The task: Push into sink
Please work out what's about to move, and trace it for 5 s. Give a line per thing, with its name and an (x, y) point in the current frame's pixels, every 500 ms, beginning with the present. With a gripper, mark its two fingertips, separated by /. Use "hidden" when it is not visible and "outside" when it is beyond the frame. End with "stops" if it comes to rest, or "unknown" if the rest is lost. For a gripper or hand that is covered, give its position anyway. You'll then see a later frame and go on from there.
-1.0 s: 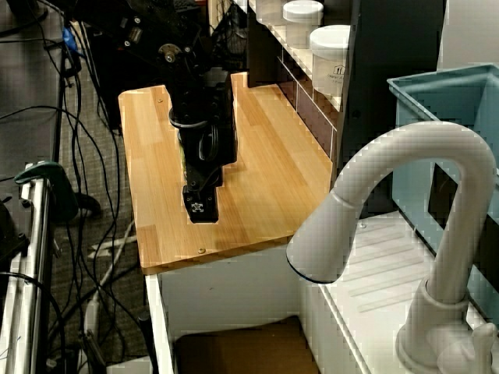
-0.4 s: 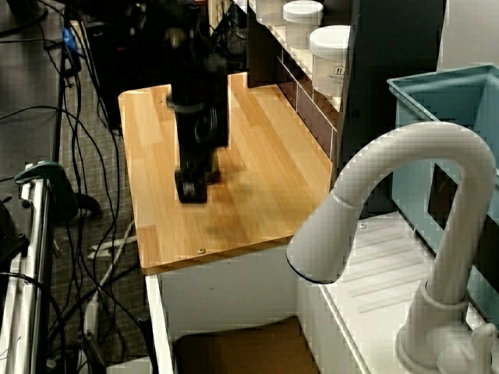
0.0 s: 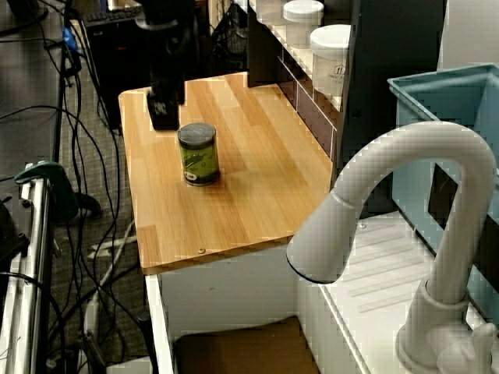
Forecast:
green can: (199, 155) (199, 155) (199, 155) (199, 155) (200, 156) (196, 180) (192, 203) (215, 250) (255, 311) (288, 360) (291, 359)
black robot gripper: (165, 130)/(166, 125) (166, 119)/(167, 115) (168, 108)/(168, 104) (174, 140)/(175, 136) (200, 153)/(200, 150) (195, 175)/(195, 171) (189, 196)/(189, 192) (185, 214)/(186, 209) (184, 230)/(185, 225) (182, 242)/(183, 237) (182, 242)/(183, 237)

